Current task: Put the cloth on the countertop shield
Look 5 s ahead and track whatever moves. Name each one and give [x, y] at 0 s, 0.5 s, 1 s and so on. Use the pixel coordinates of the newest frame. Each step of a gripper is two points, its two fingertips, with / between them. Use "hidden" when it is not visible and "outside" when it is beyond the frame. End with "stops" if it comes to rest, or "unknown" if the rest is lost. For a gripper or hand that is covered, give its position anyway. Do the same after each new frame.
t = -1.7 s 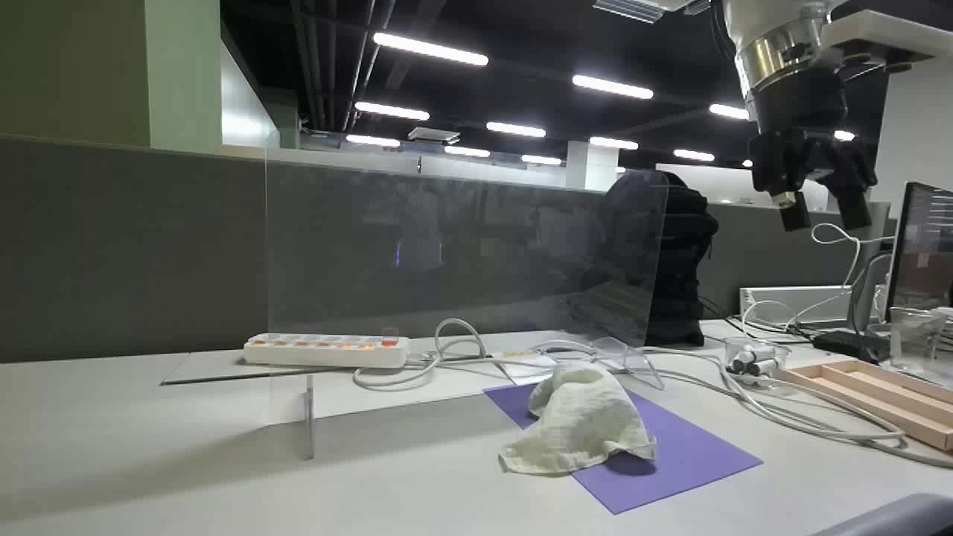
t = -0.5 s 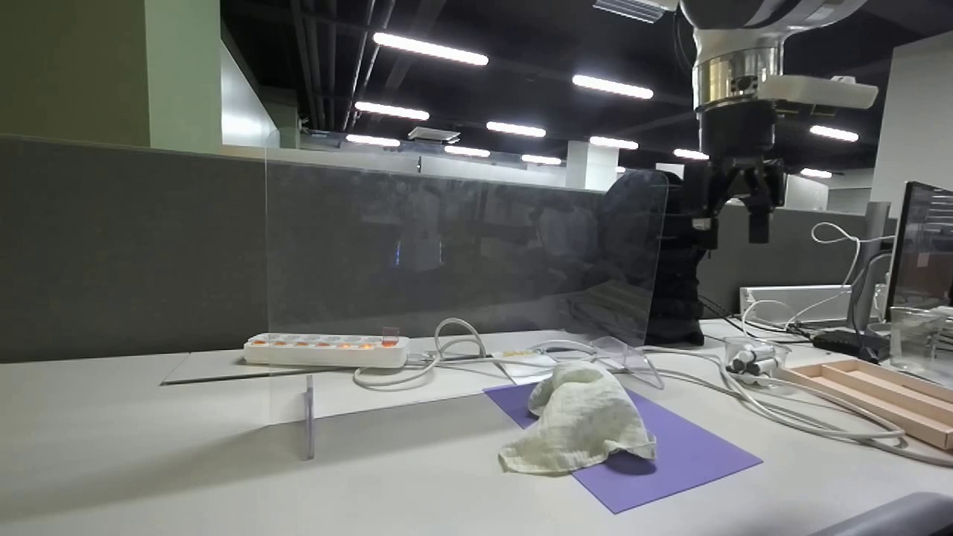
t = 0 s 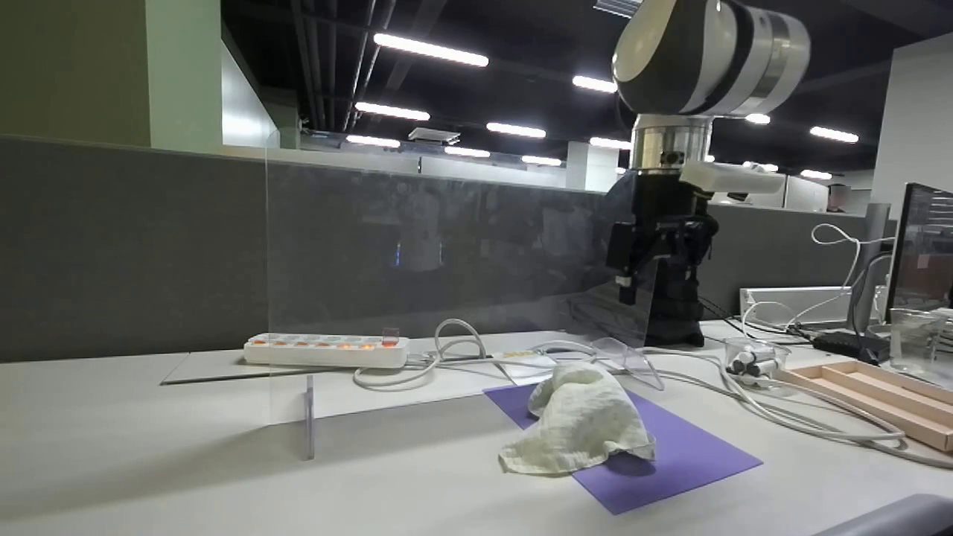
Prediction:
pale patterned cloth: [581, 421] [581, 421] [581, 421] [581, 421] [581, 421] [582, 419] [584, 417] [576, 327] [573, 259] [560, 239] [541, 195]
gripper: [673, 295]/[630, 303] [666, 309]/[624, 318] [658, 338]/[618, 350] [629, 366]/[591, 381] [608, 388]/[586, 398] [600, 401]/[598, 402] [604, 387]/[603, 388] [581, 286]/[581, 286] [574, 192]/[573, 192] [561, 192]/[561, 192] [528, 139]/[527, 139]

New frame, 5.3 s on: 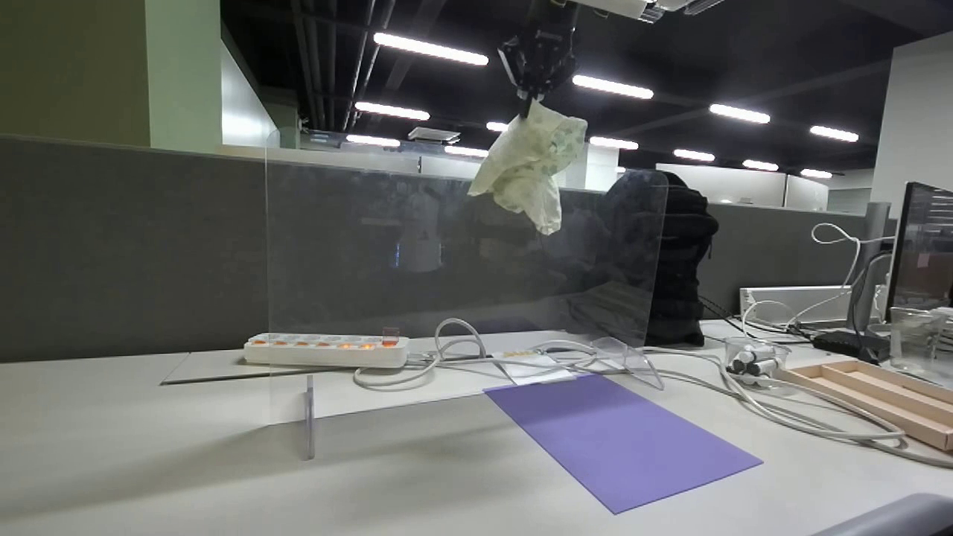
pale patterned cloth: [530, 162] [548, 157] [549, 168] [554, 176] [557, 209] [570, 408] stops
gripper: [525, 116]/[524, 116] [543, 126]/[542, 126] [543, 155]/[542, 155] [552, 161]/[530, 159] [564, 150]/[519, 148] [564, 156]/[517, 154] [552, 163]/[505, 164] [550, 138]/[503, 138] [595, 81]/[544, 84] [586, 211]/[540, 217] [581, 252]/[539, 259]

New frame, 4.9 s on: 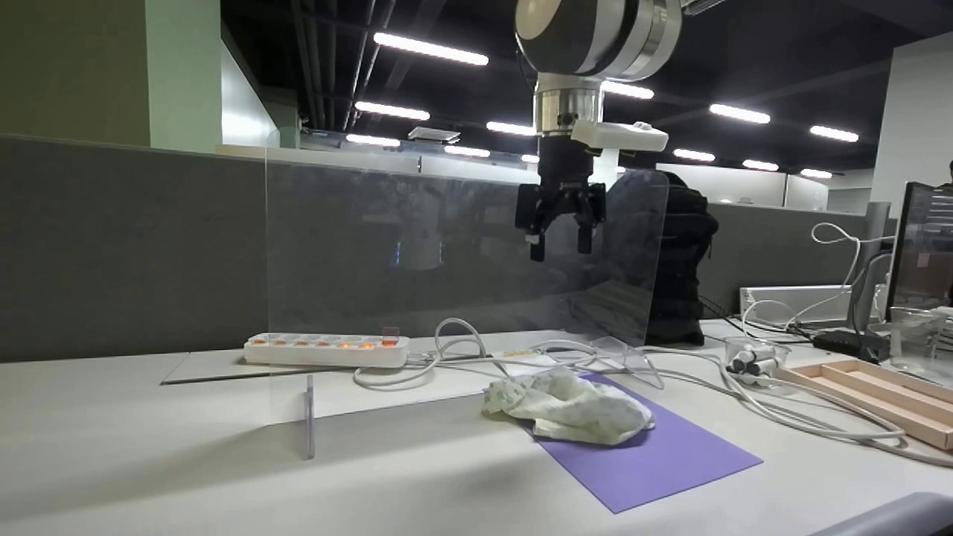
pale patterned cloth: [570, 408] [570, 408] [570, 408] [570, 408] [570, 408] [568, 408] [545, 384] [524, 309] [516, 272] [502, 243] [491, 188]
gripper: [581, 253]/[539, 261] [577, 259]/[538, 270] [588, 331]/[546, 346] [610, 379]/[565, 391] [588, 394]/[563, 400] [568, 398]/[568, 398] [552, 348]/[552, 348] [526, 235]/[525, 235] [520, 186]/[520, 186] [505, 169]/[505, 170] [486, 116]/[486, 116]

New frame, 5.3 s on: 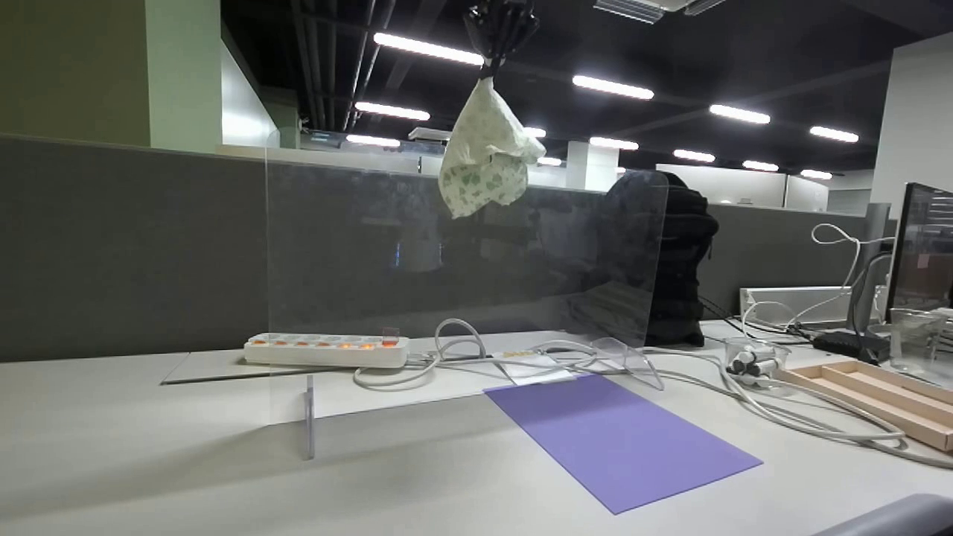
pale patterned cloth: [487, 153] [473, 110] [470, 116] [479, 142] [481, 150] [478, 148] [468, 147] [450, 139] [441, 132] [443, 140] [445, 152]
gripper: [485, 79]/[485, 79] [483, 25]/[482, 25] [483, 38]/[483, 38] [496, 81]/[495, 81] [494, 95]/[494, 95] [488, 82]/[488, 82] [450, 92]/[449, 92] [440, 70]/[440, 69] [436, 42]/[435, 42] [455, 66]/[455, 65] [477, 100]/[477, 100]

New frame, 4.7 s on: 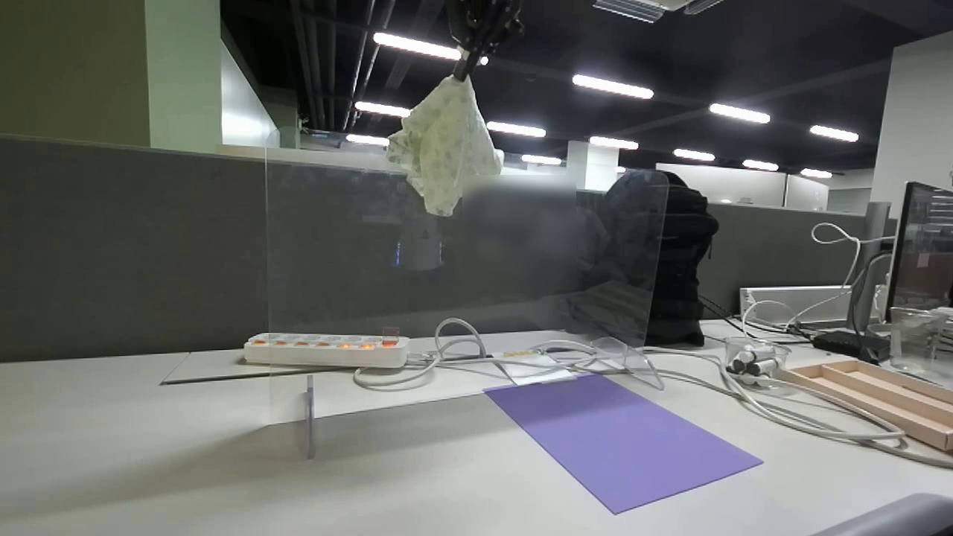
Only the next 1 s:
gripper: [461, 79]/[460, 78] [484, 107]/[479, 106] [497, 111]/[469, 103]

